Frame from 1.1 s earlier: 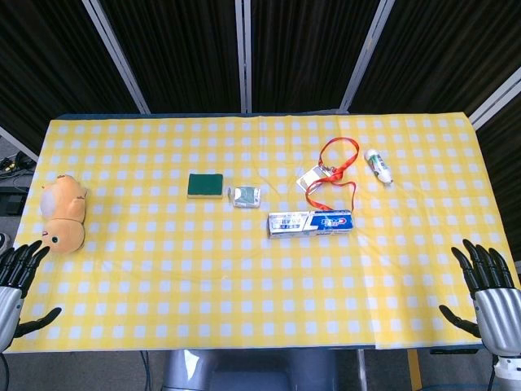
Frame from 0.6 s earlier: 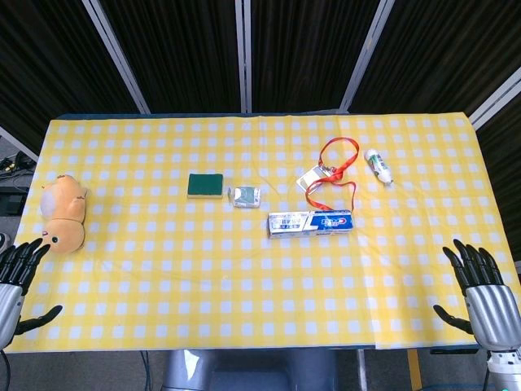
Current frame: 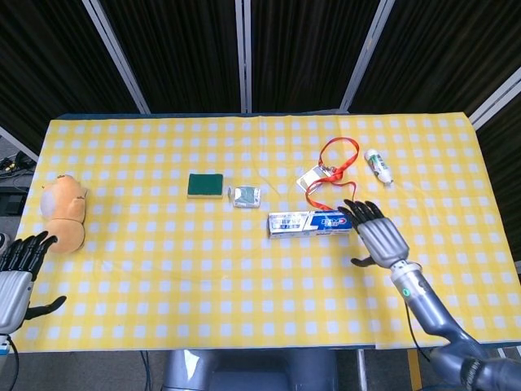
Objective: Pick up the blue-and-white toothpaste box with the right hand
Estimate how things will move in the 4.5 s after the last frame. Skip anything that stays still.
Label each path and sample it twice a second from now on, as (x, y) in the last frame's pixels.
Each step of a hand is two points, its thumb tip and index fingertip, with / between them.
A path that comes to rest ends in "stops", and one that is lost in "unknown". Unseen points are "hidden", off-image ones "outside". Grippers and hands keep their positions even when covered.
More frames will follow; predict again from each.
blue-and-white toothpaste box: (310, 224) (310, 224) (310, 223) (314, 218) (332, 198) (338, 181) (350, 188) (346, 208) (338, 230) (332, 248)
toothpaste tube: hidden hidden hidden hidden hidden (294, 199) (276, 189) (276, 186) (280, 183) (283, 182)
right robot hand: (352, 261)/(339, 208) (321, 246)/(307, 200) (313, 239)/(300, 200) (316, 231)/(306, 202) (330, 214)/(308, 196) (347, 197)/(303, 197) (351, 201)/(321, 193) (363, 223)/(342, 200) (376, 251)/(363, 209) (388, 273)/(381, 216)

